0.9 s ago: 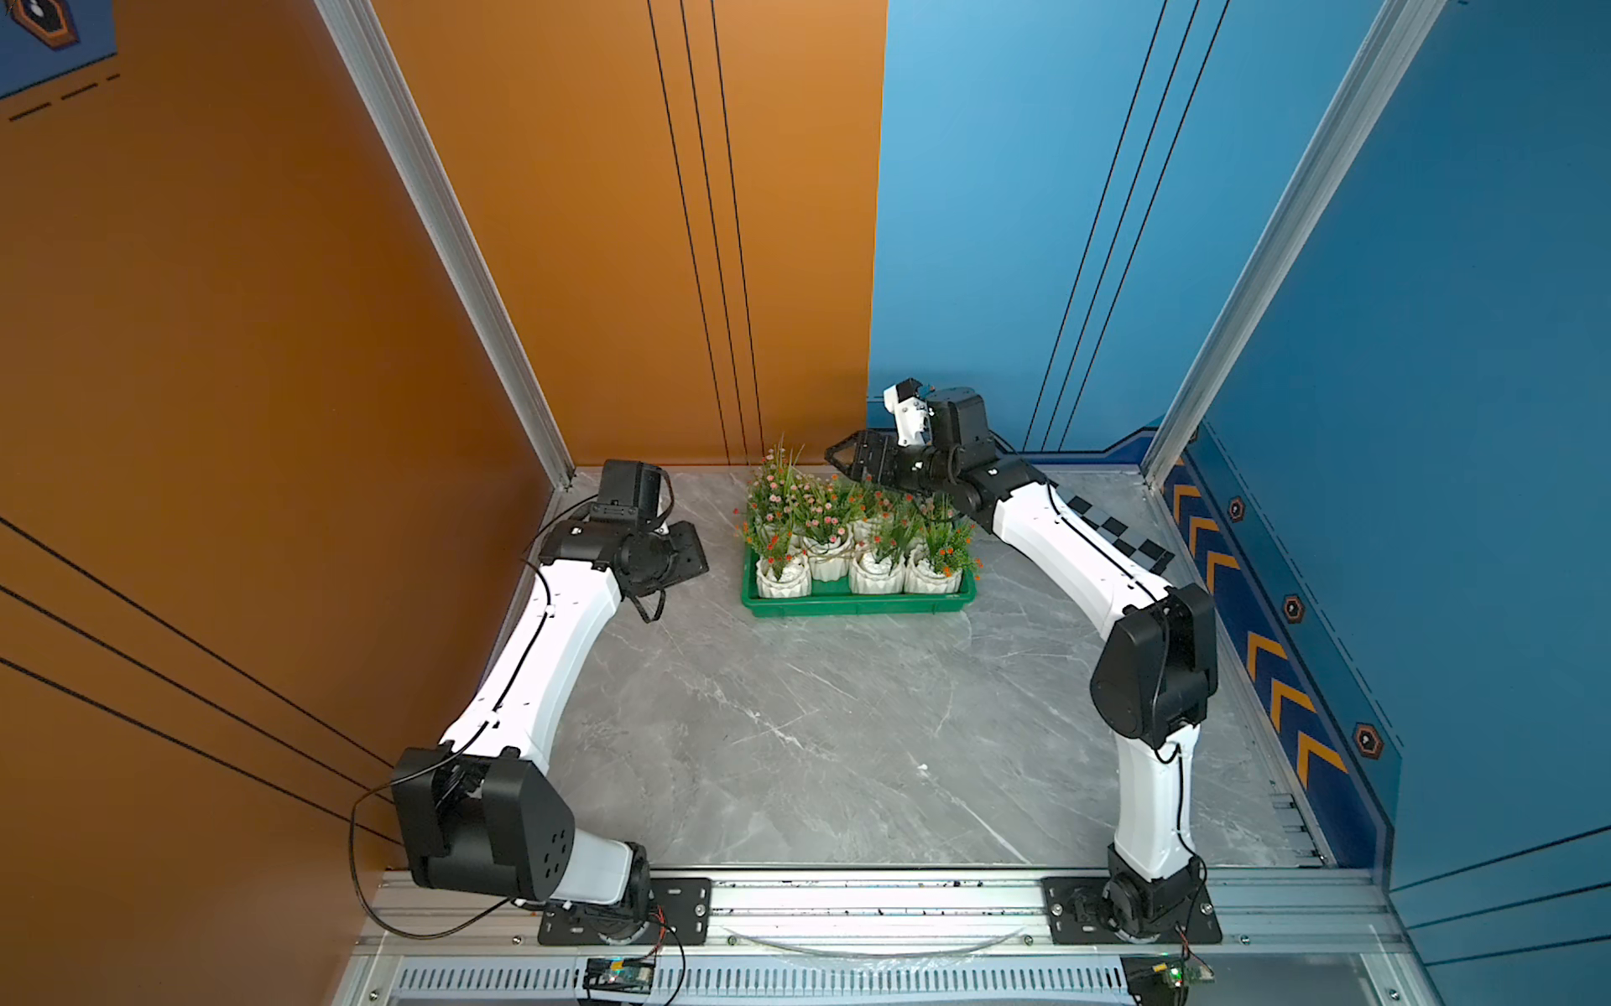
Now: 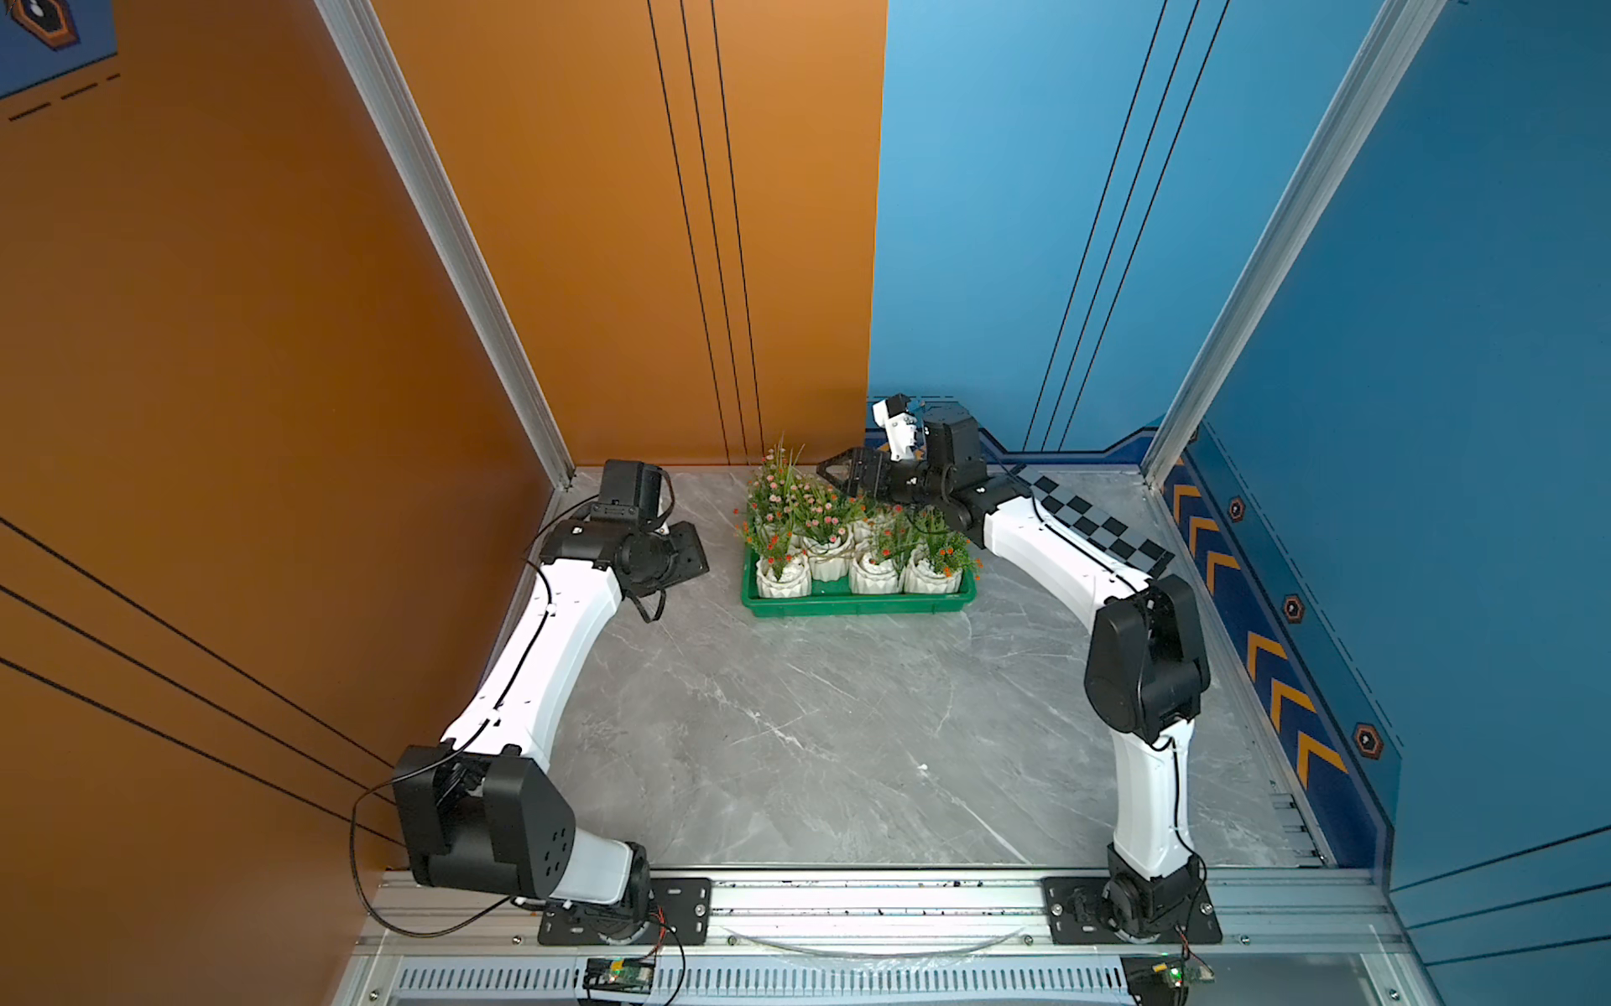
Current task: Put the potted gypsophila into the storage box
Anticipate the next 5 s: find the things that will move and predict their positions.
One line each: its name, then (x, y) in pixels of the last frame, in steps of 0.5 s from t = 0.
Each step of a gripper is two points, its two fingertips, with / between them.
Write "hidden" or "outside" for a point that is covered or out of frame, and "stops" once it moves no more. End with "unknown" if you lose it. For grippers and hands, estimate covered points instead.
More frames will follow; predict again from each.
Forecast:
robot's left gripper: (670, 570)/(704, 556) (670, 570)/(704, 557) (670, 570)/(704, 557) (670, 570)/(704, 557) (670, 570)/(704, 557) (667, 570)/(701, 556) (664, 570)/(698, 556) (661, 569)/(695, 556) (652, 569)/(687, 555) (641, 564)/(676, 550) (601, 574)/(667, 553)
robot's right gripper: (820, 469)/(855, 477) (812, 476)/(840, 484) (811, 463)/(837, 469) (820, 440)/(848, 441) (799, 468)/(851, 455) (833, 481)/(872, 468) (849, 469)/(850, 468) (846, 439)/(855, 440) (859, 375)/(866, 394) (874, 394)/(903, 404) (991, 472)/(1053, 476)

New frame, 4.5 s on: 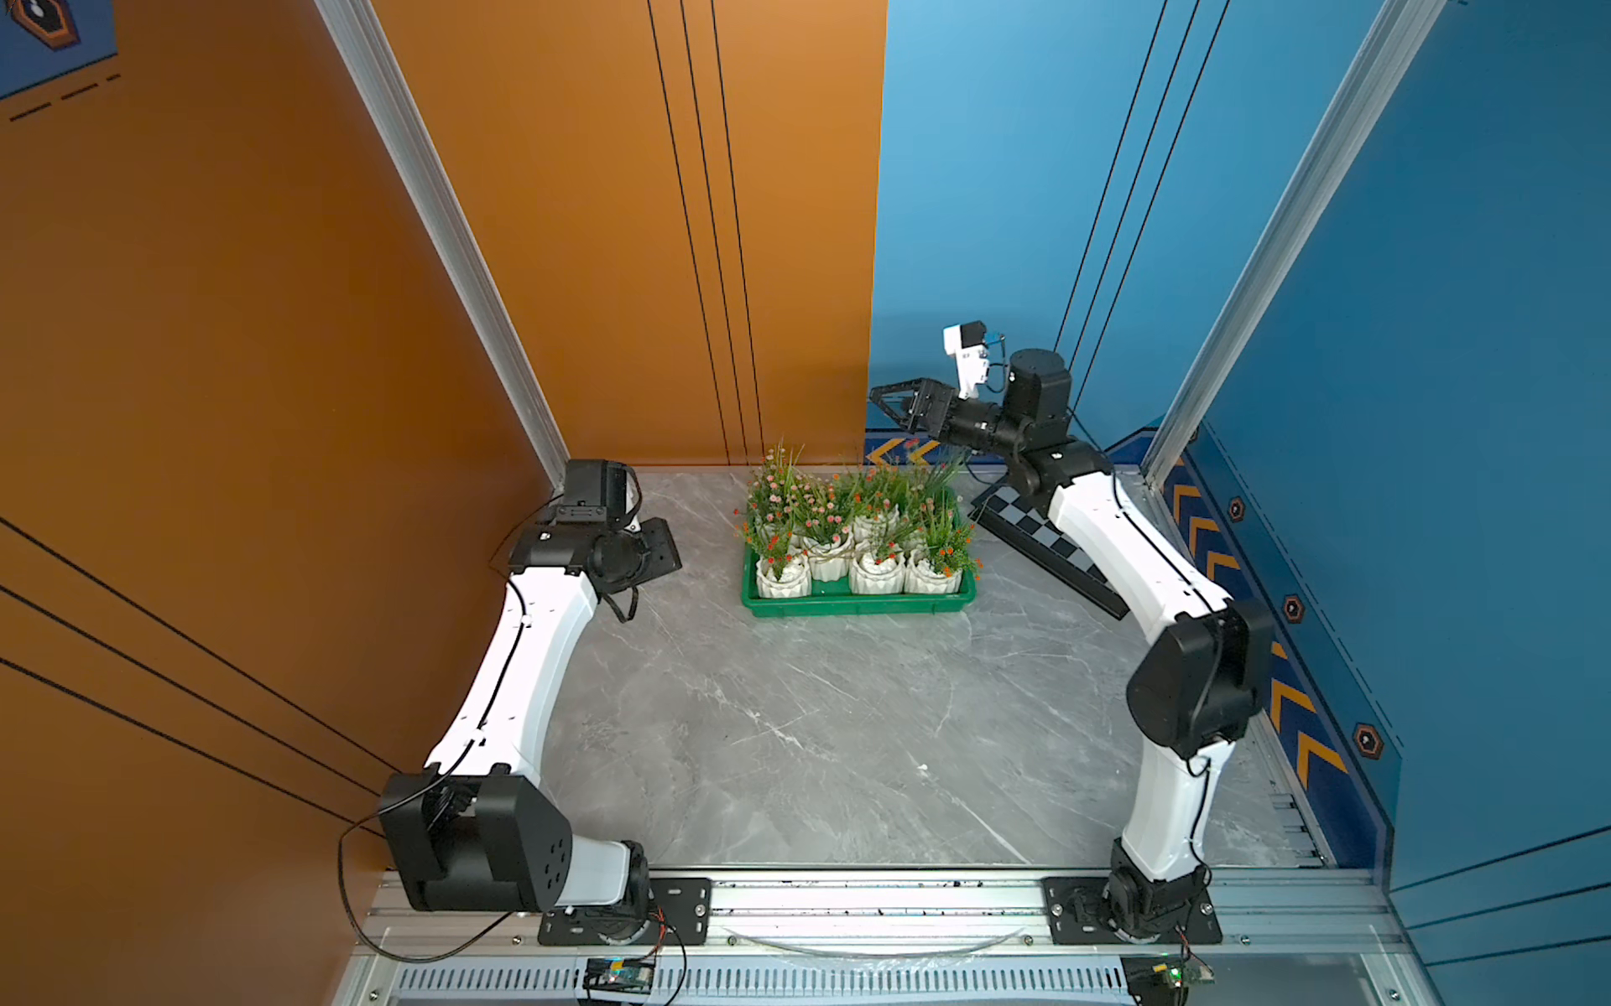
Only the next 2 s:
robot's left gripper: (641, 564)/(675, 550) (601, 574)/(667, 553) (603, 623)/(670, 614) (609, 632)/(673, 626) (624, 616)/(685, 612)
robot's right gripper: (874, 394)/(903, 404) (991, 472)/(1053, 476) (1055, 594)/(1122, 605) (1063, 606)/(1129, 620) (1057, 597)/(1121, 610)

